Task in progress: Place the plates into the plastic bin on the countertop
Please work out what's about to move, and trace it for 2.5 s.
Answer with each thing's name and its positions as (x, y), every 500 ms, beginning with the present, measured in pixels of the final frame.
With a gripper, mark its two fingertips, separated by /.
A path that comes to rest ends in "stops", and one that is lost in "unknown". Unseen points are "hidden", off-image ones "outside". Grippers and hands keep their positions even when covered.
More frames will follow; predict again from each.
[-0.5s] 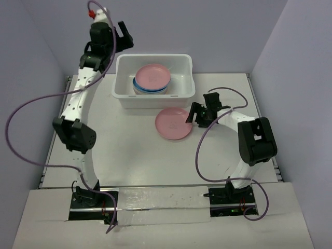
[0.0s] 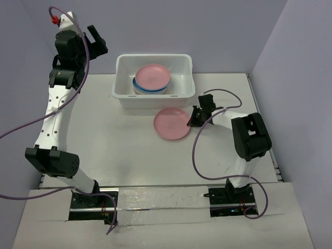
pink plate: (172, 123) (175, 102) (166, 77) (152, 69) (153, 74) (153, 76)
robot's left gripper: (85, 47)/(104, 41) (75, 77)/(92, 70) (74, 94)/(91, 87) (74, 104)/(90, 96) (75, 106)/(91, 98) (77, 102)/(93, 96)
robot's right gripper: (188, 125)/(189, 125) (199, 119)/(199, 119) (185, 54)/(185, 54) (168, 71)/(168, 71) (161, 74)/(174, 77) (166, 51)/(183, 51)

